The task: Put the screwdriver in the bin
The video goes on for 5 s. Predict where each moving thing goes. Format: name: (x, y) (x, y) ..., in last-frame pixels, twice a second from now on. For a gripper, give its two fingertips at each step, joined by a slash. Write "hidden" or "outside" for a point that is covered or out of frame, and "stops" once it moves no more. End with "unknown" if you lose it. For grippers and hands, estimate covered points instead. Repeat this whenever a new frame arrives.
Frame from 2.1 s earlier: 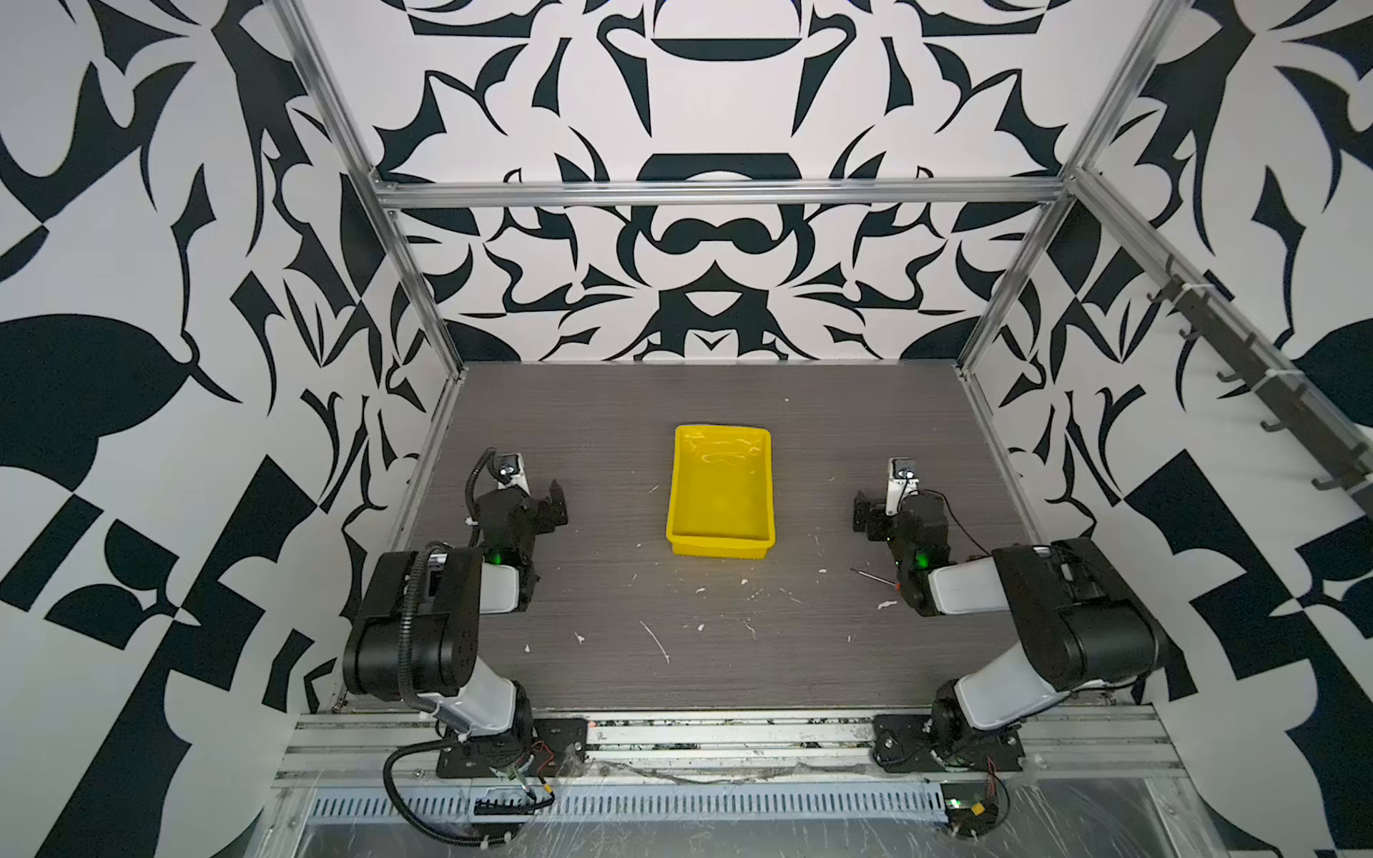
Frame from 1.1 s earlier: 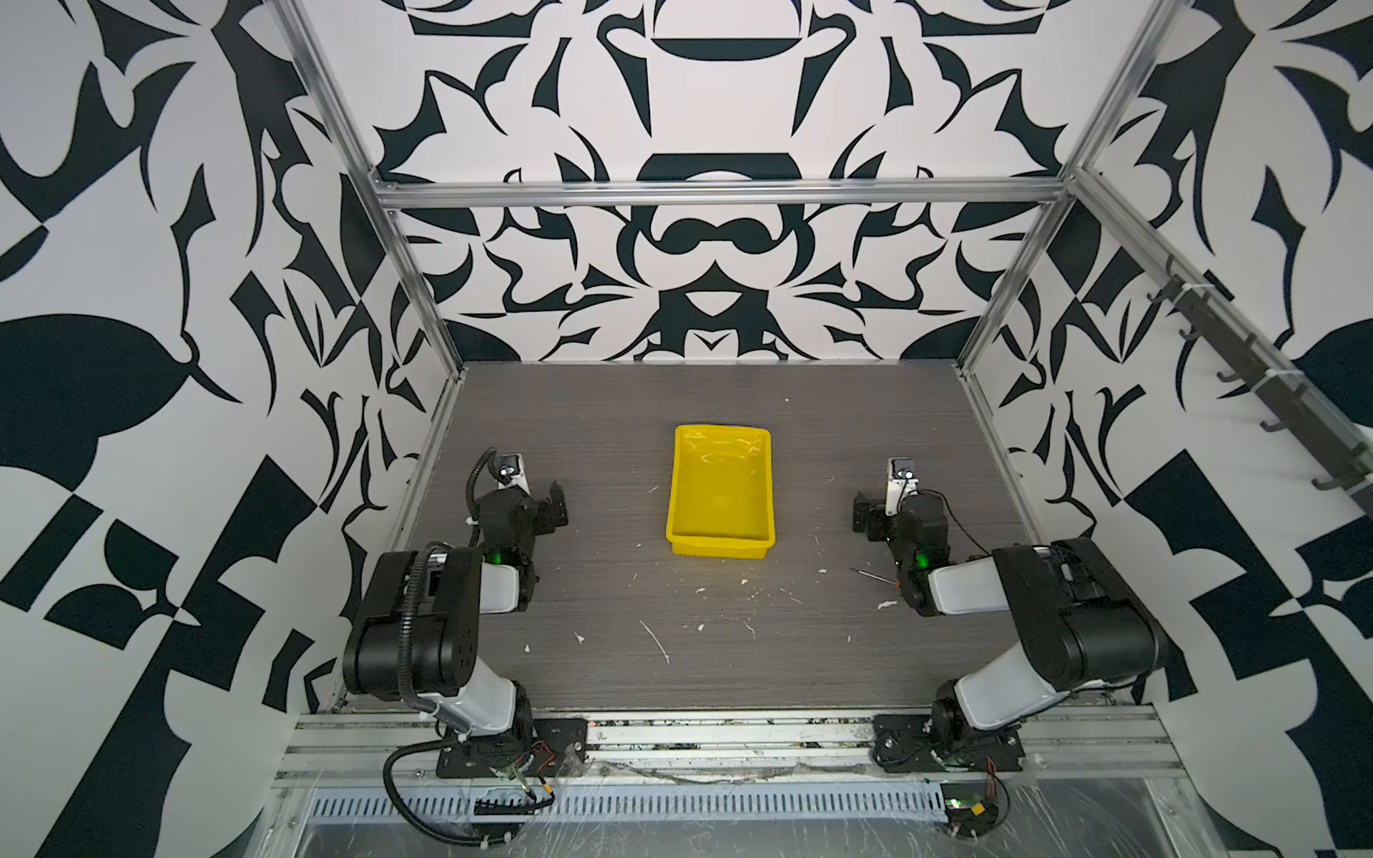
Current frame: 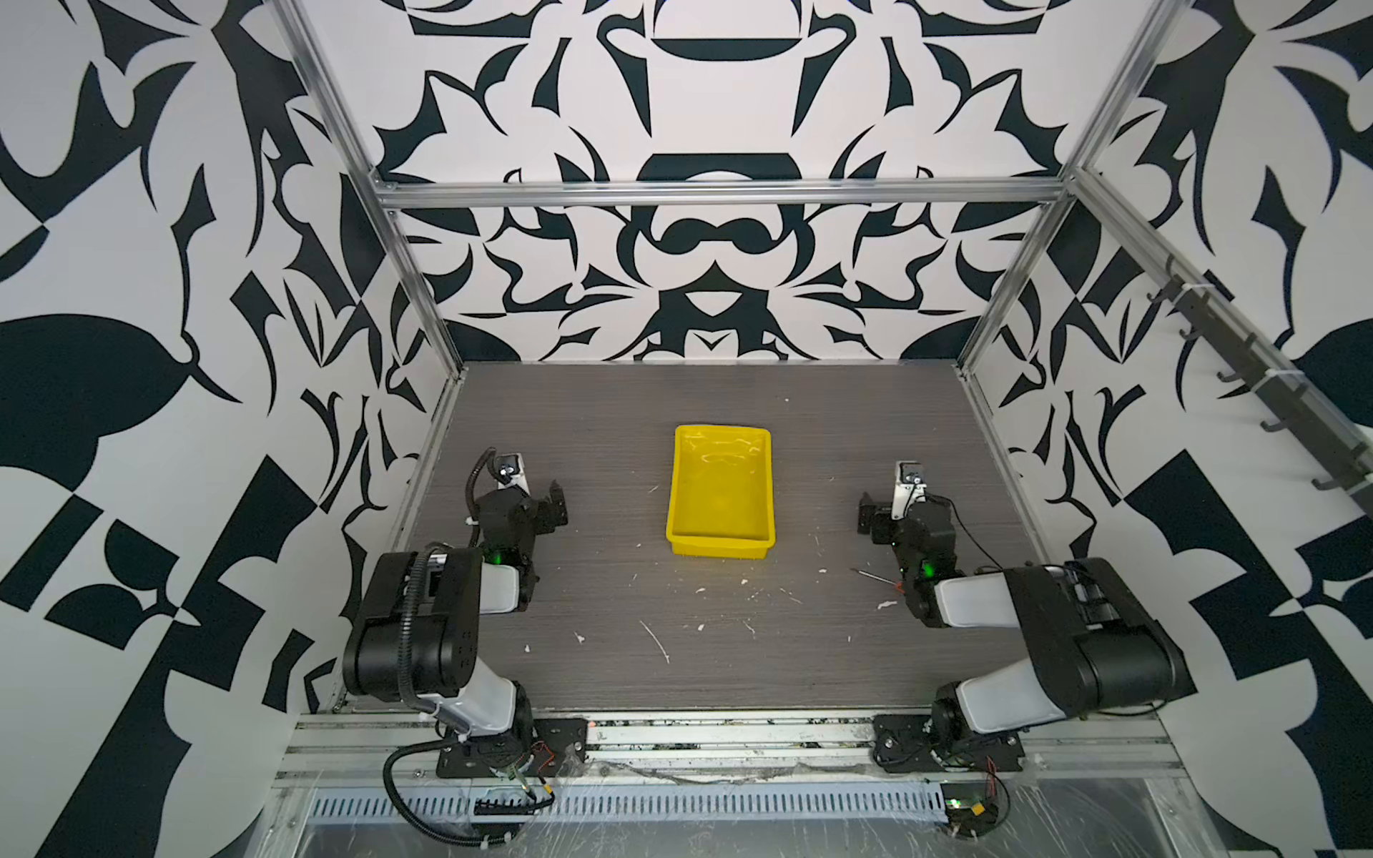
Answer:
orange-handled screwdriver: (903, 586) (903, 586) (903, 586) (903, 586) (903, 586) (903, 586) (903, 587) (904, 595) (909, 602) (914, 574) (888, 494)
left gripper: (515, 480)/(556, 480) (564, 437)/(590, 428) (583, 459)/(608, 459) (550, 472)/(578, 488) stops
right gripper: (865, 493)/(907, 493) (870, 463)/(898, 463) (908, 519)/(924, 482) (926, 587)/(902, 510) (937, 606)/(906, 523) (937, 611)/(913, 553) (933, 607)/(919, 565) (932, 606)/(925, 583) (937, 612)/(930, 591) (937, 580)/(929, 561) (900, 492)/(889, 478)

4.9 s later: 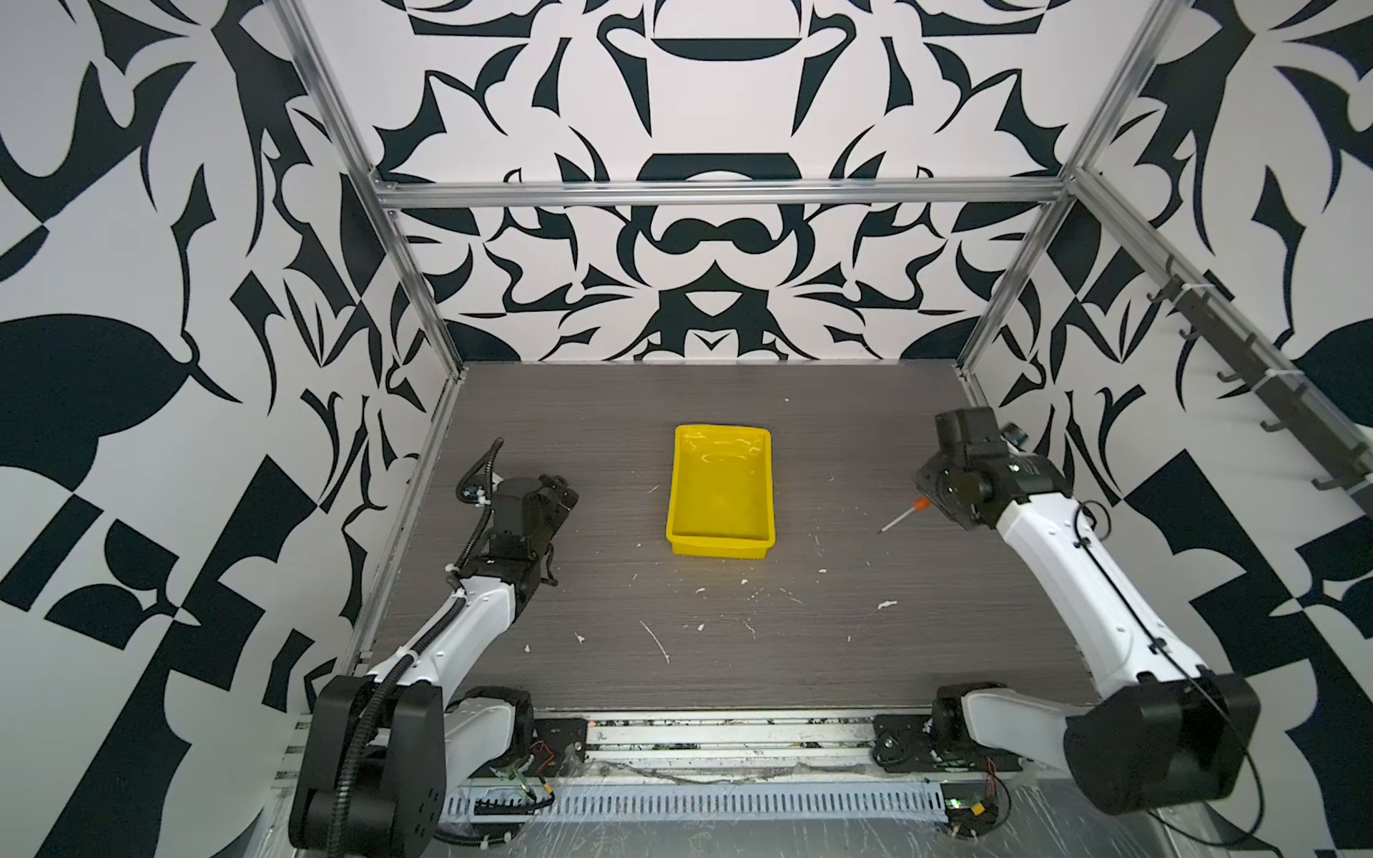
orange-handled screwdriver: (918, 506) (807, 459) (753, 474) (721, 489) (731, 495) stops
left gripper: (549, 476)/(577, 495) (549, 474)/(577, 495) (549, 474)/(577, 495) (549, 474)/(577, 496) (549, 475)/(579, 497) (549, 476)/(579, 498) (547, 475)/(578, 496) (547, 472)/(577, 494) (564, 476)/(594, 499) (519, 478)/(562, 477) (514, 480)/(569, 477)
right gripper: (931, 506)/(920, 489) (815, 453)/(802, 446) (764, 465)/(749, 461) (733, 476)/(715, 474) (747, 468)/(717, 467) (779, 493)/(753, 479) (862, 514)/(857, 484) (872, 499)/(894, 488) (867, 490)/(906, 489) stops

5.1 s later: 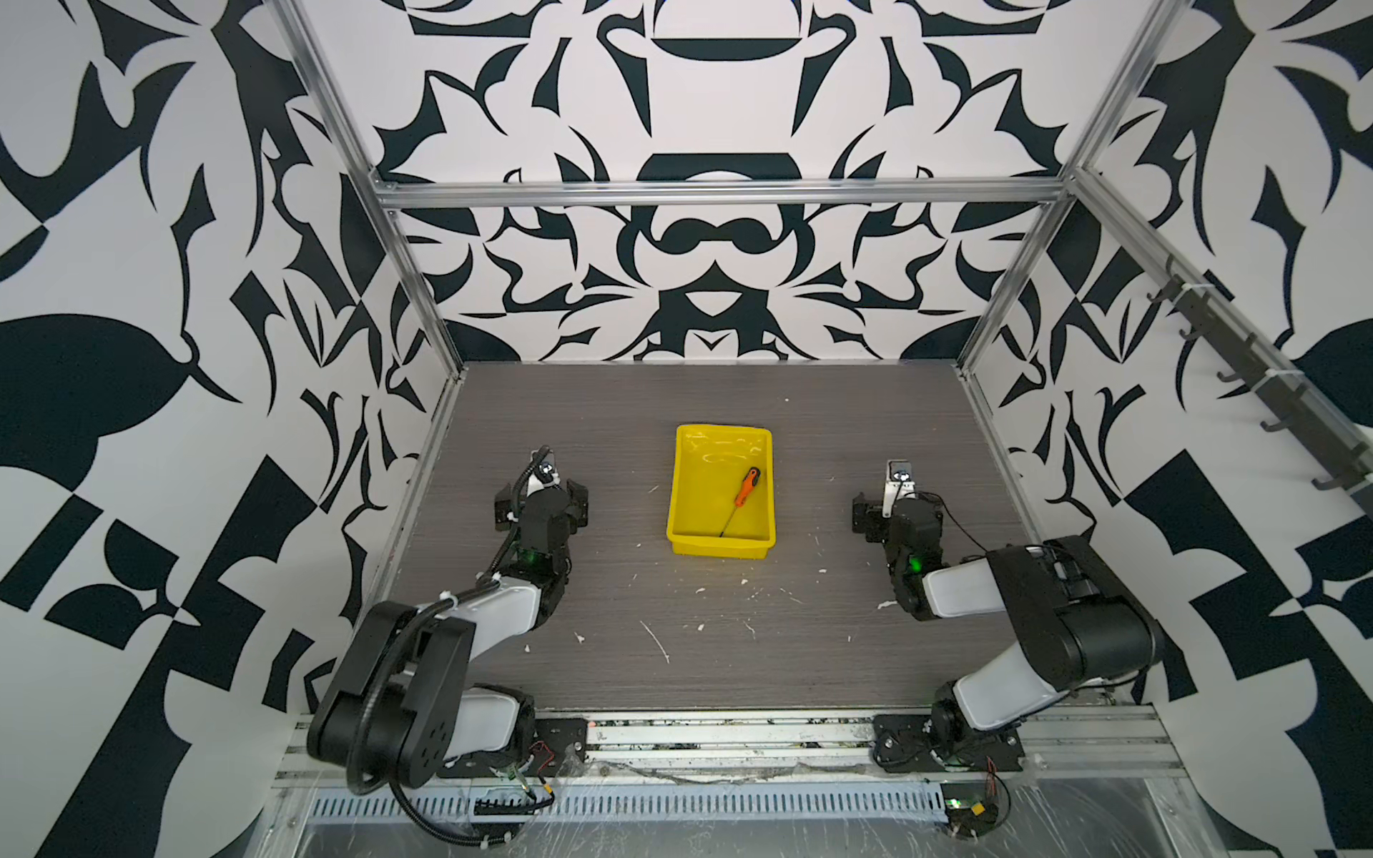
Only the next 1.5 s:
left gripper: (515, 480)/(573, 478) (472, 504)/(532, 489) (487, 478)/(538, 472) (491, 480)/(543, 476)

